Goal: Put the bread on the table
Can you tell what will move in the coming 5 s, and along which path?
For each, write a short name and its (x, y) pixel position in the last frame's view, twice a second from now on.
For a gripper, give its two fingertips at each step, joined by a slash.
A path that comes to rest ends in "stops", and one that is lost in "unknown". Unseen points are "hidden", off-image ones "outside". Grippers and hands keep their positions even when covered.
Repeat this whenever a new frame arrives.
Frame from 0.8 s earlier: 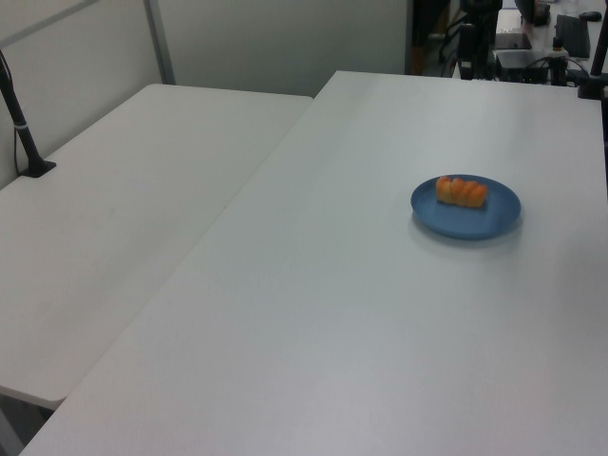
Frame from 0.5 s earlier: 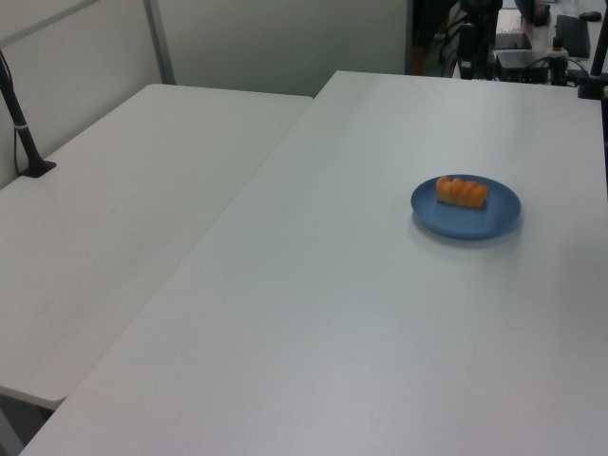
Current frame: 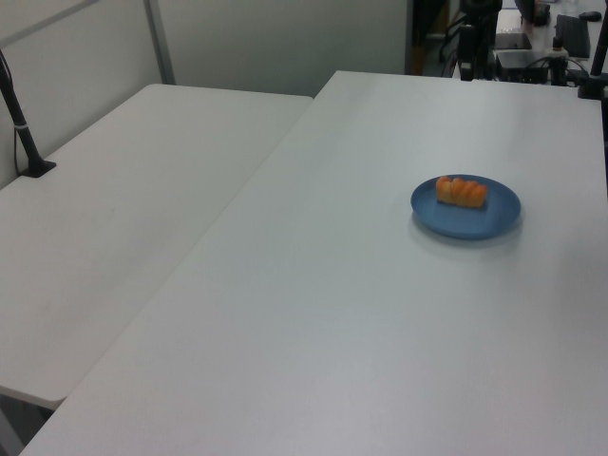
orange-brown bread loaf: (462, 192) (462, 192) (462, 192) (461, 193) (458, 177) (452, 117) (449, 75) (440, 76) (427, 87) (413, 107) (413, 113)
gripper: (479, 67)/(466, 82) (466, 122)/(455, 140) (466, 166)/(457, 186) (465, 188)/(462, 202) (462, 183)/(461, 186) (454, 119)/(453, 122) (451, 77)/(450, 79) (443, 80)/(442, 82) (429, 88)/(427, 90) (416, 110)/(415, 112) (416, 107)/(406, 124)

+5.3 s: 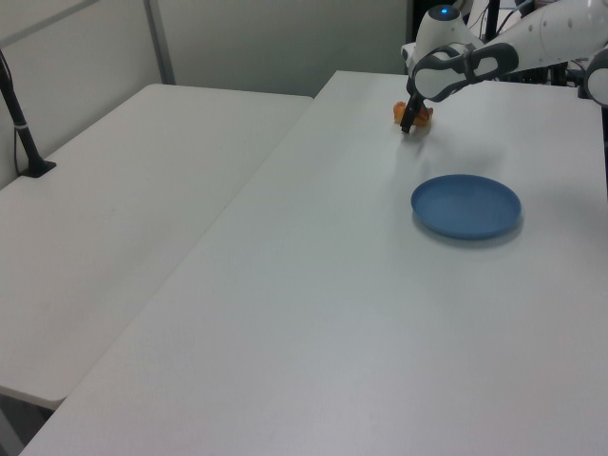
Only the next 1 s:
gripper: (416, 110)/(405, 131) (413, 109)/(403, 131) (417, 73)/(403, 94)

